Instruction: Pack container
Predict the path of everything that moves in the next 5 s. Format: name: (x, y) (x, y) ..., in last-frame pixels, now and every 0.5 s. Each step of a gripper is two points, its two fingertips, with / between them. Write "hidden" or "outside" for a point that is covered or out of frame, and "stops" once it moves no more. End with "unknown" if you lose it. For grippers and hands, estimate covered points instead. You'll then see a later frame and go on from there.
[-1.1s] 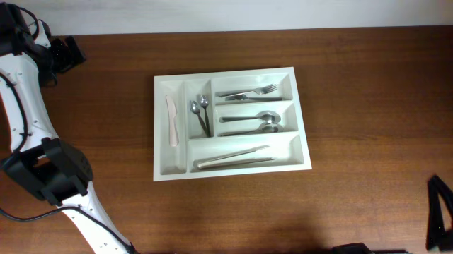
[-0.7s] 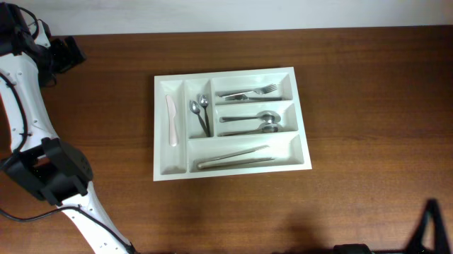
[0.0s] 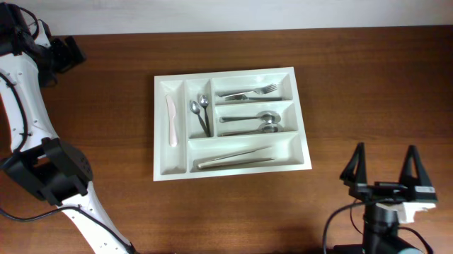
robot's left gripper: (55, 74)/(84, 56) (55, 74)/(84, 56) (55, 74)/(84, 56) (54, 74)/(84, 57) (78, 26)/(116, 18) (93, 91)/(135, 84) (94, 142)/(136, 134) (97, 159)/(137, 152) (103, 165)/(143, 159) stops
robot's right gripper: (360, 142)/(408, 144) (342, 143)/(384, 145) (328, 152)/(366, 155) stops

